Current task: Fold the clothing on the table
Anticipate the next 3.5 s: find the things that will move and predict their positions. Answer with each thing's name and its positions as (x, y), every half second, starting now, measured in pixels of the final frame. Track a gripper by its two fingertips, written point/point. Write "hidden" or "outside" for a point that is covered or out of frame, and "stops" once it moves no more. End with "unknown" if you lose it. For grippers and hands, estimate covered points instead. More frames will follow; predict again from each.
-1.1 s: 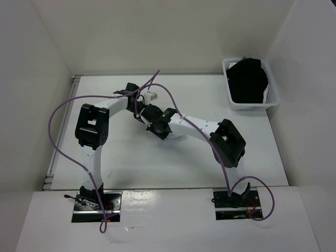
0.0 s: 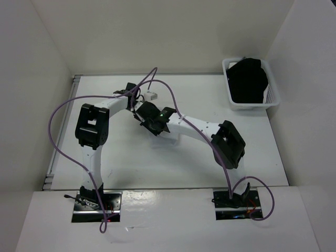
robot's left gripper: (150, 124)/(151, 124) (150, 124)/(151, 124) (150, 124)/(151, 125) (133, 113)/(142, 117) (158, 121)/(162, 128) (163, 136)/(166, 139) (136, 104)/(146, 114) (73, 119)/(94, 119)
robot's right gripper: (156, 129)/(156, 129) (151, 135)/(151, 135) (142, 154)/(150, 140) (172, 115)/(187, 102) (189, 126)/(203, 116) (192, 123)/(207, 113) (220, 110)/(241, 106) (244, 112)/(266, 115)

